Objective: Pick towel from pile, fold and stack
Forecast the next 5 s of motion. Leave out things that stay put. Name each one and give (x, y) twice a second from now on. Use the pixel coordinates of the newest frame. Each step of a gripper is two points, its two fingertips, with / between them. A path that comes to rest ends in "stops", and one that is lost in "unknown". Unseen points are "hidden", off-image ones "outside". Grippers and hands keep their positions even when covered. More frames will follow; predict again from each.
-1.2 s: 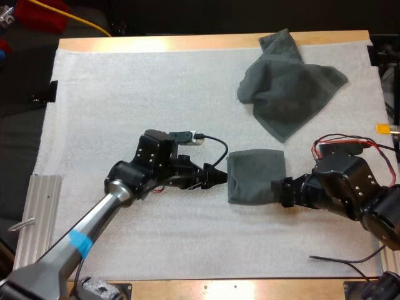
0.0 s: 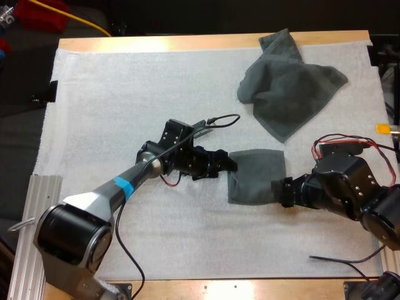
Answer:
folded dark gray towel: (257, 177) (257, 177) (258, 178) (260, 179) (215, 171) (154, 161) (119, 161) (112, 162) stops
robot's left gripper: (225, 173)/(242, 162) (236, 180)/(254, 170) (245, 185)/(264, 175) (254, 185)/(255, 184) (202, 169)/(203, 169) (136, 158)/(137, 158) (97, 159)/(98, 159) (68, 151)/(94, 147) (76, 125)/(104, 120) (113, 119)/(143, 121) (112, 125)/(144, 128)
robot's right gripper: (274, 184)/(306, 169) (274, 184)/(306, 169) (274, 184)/(306, 169) (274, 184)/(306, 169) (274, 184)/(306, 169) (272, 186)/(303, 171) (271, 187)/(301, 172) (271, 187)/(301, 172) (271, 187)/(301, 172) (274, 179)/(305, 161) (310, 158)/(345, 145)

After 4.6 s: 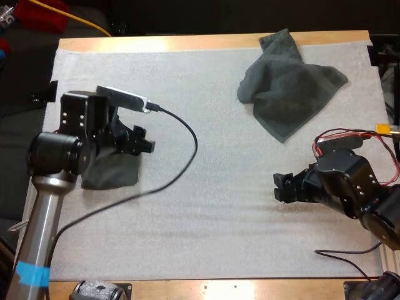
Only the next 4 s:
robot's left gripper: (118, 122)/(148, 125) (110, 126)/(142, 130) (83, 139)/(117, 139) (66, 171)/(103, 173) (56, 225)/(93, 229) (54, 266)/(92, 275) (67, 269)/(103, 279) (89, 225)/(121, 233) (102, 218)/(132, 226)
robot's right gripper: (278, 177)/(309, 158) (321, 157)/(357, 145) (354, 158)/(394, 155) (368, 172)/outside (383, 202)/outside (387, 232)/outside (383, 234)/outside (367, 216)/outside (356, 219)/(395, 215)

